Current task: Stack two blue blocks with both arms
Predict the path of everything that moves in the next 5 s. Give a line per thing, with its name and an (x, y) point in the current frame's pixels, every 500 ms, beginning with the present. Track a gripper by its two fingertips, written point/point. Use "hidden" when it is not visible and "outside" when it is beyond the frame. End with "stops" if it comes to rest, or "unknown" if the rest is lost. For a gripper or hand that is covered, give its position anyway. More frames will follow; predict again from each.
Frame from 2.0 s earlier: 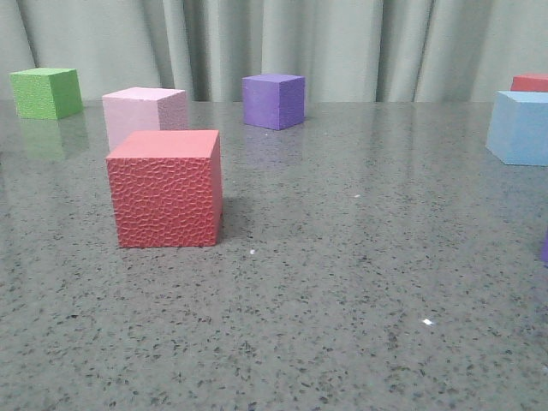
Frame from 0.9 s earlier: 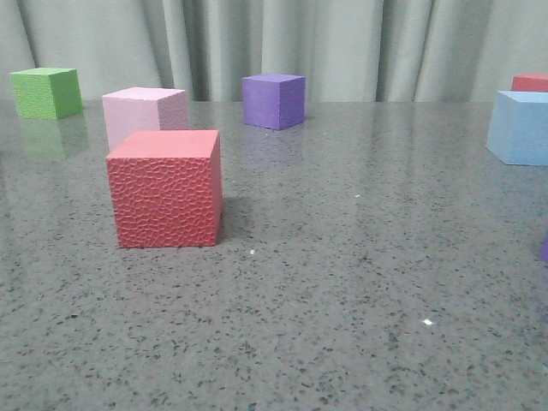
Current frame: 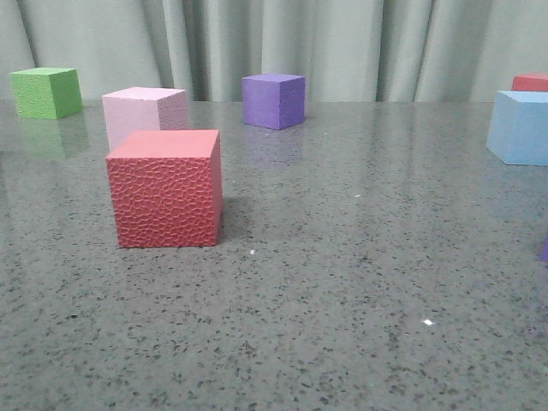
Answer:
robot's right gripper: outside outside outside outside outside outside outside (516, 1)/outside (511, 53)/outside (495, 103)/outside (490, 130)/outside

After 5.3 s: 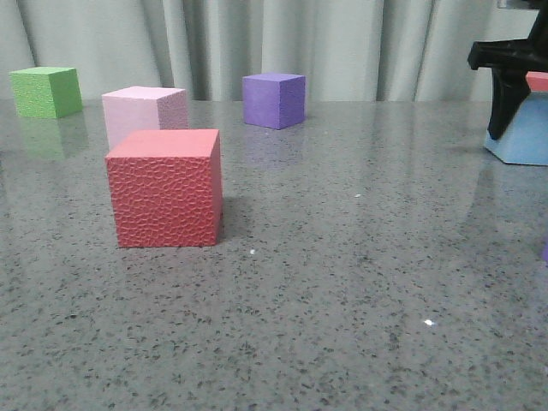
light blue block: (523, 128) (468, 91) (413, 55) (339, 101) (322, 123) (320, 130) stops
robot's right gripper: (497, 131)/outside (485, 80)/(539, 85) (375, 57)/(423, 67) (298, 101)/(346, 112) (290, 125)/(336, 135) (281, 123)/(343, 136) (272, 60)/(336, 76) (323, 22)/(389, 23) outside outside outside

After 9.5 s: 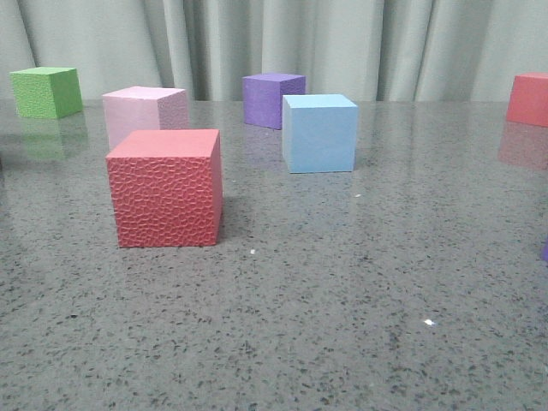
light blue block: hidden (0, 14) hidden (230, 0) (253, 0) (282, 0) (294, 12) (305, 24) (313, 34) (315, 36) (315, 47)
robot's left gripper: outside outside outside outside outside outside outside (294, 5)/(309, 17) (294, 10)/(309, 22) (297, 10)/(312, 21) (297, 27)/(311, 38)

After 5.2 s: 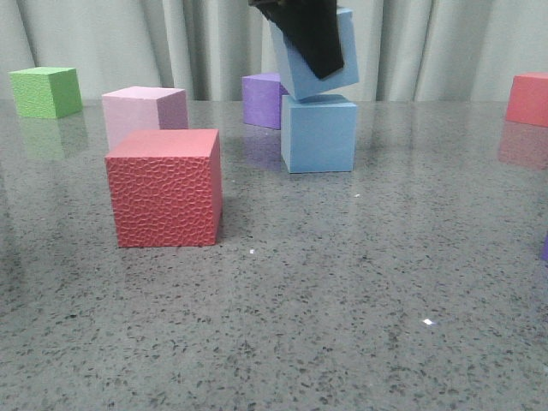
light blue block: (314, 54) (313, 48) (313, 47) (312, 49) (310, 58) (309, 62) (309, 62) (313, 68) stops
robot's left gripper: (296, 28)/(311, 39) (296, 22)/(311, 33) (295, 22)/(309, 33) (294, 26)/(309, 36) (292, 37)/(305, 48) (292, 37)/(305, 49) (292, 36)/(305, 49) (290, 34)/(308, 52) (289, 27)/(308, 46) outside outside

